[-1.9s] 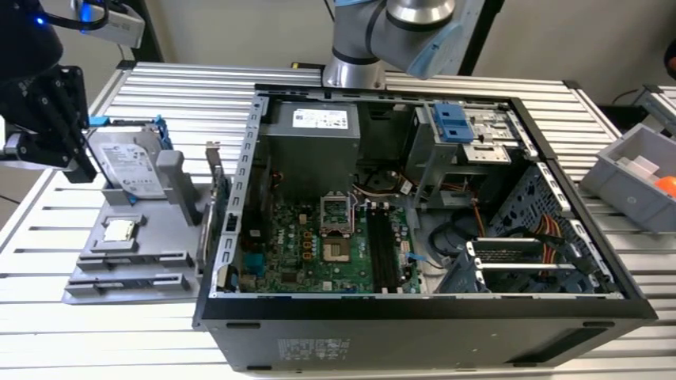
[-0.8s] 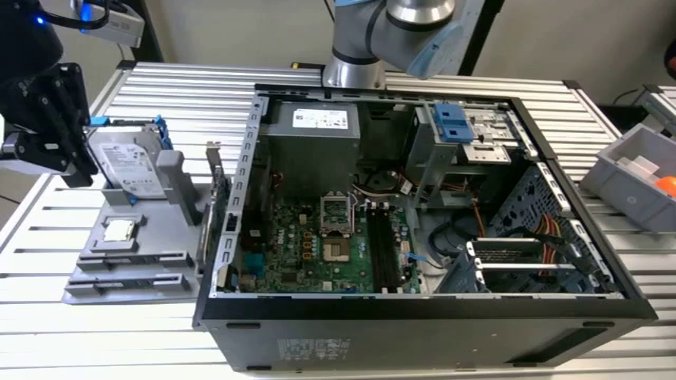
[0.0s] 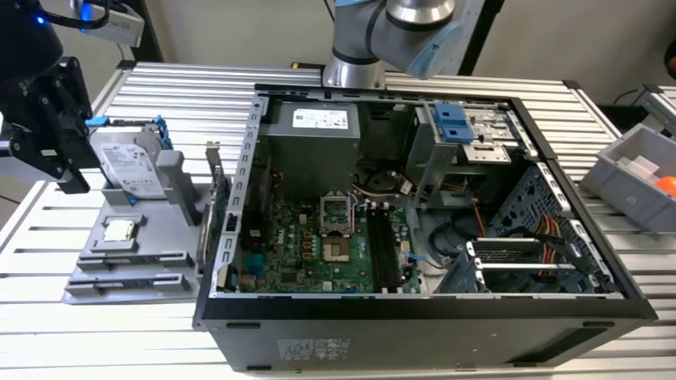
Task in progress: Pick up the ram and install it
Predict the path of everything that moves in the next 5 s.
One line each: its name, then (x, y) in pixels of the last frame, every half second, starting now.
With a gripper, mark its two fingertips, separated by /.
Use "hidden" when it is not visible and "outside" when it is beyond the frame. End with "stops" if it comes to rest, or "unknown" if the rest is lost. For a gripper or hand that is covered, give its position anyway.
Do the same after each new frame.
gripper: (84, 178)/(84, 178) (84, 180)/(84, 180) (87, 184)/(87, 184) (90, 189)/(90, 189) (91, 191)/(91, 191) (92, 192)/(92, 192) (94, 196)/(94, 196) (96, 200)/(96, 200) (97, 203)/(97, 203) (98, 206)/(98, 206) (99, 208)/(99, 208)

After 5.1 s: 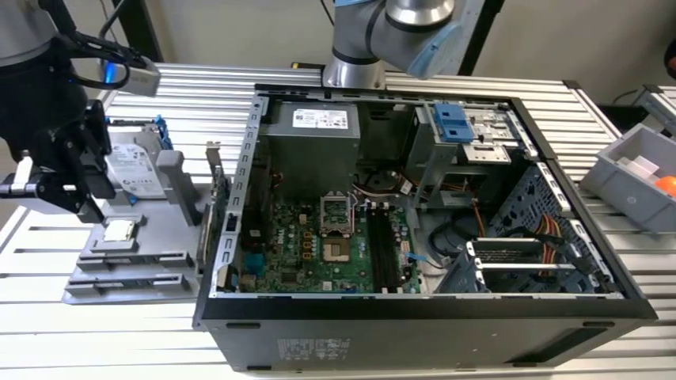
gripper: (99, 209)/(99, 209) (100, 212)/(100, 212) (100, 215)/(100, 215) (101, 217)/(101, 217) (101, 219)/(101, 219) (101, 220)/(101, 220) (102, 222)/(102, 222) (102, 223)/(102, 223) (103, 224)/(103, 224) stops

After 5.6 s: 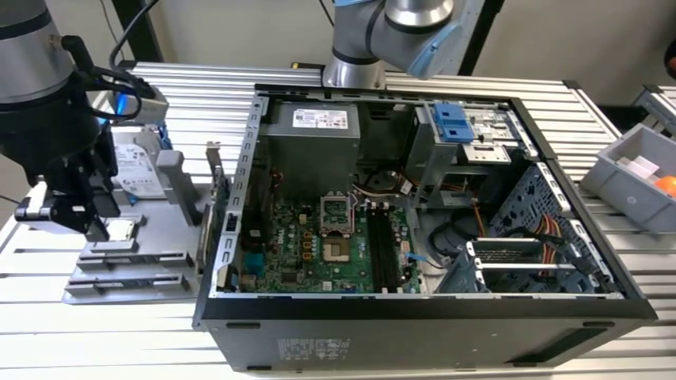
gripper: (105, 227)/(105, 227) (106, 228)/(106, 228) (106, 233)/(106, 233) (108, 237)/(108, 237) (108, 238)/(108, 238) (109, 239)/(109, 239) (111, 243)/(111, 243) (111, 245)/(111, 245) (111, 246)/(111, 246) stops

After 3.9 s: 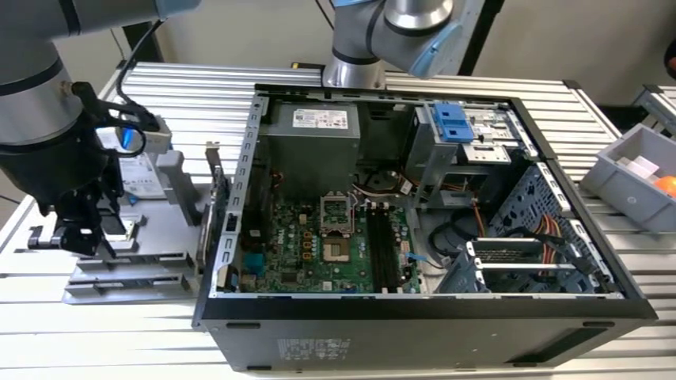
gripper: (111, 246)/(111, 246) (112, 249)/(112, 249) (112, 250)/(112, 250) (114, 253)/(114, 253) (116, 257)/(116, 257) (118, 262)/(118, 262) (120, 265)/(120, 265) (121, 267)/(121, 267) (123, 269)/(123, 269) stops

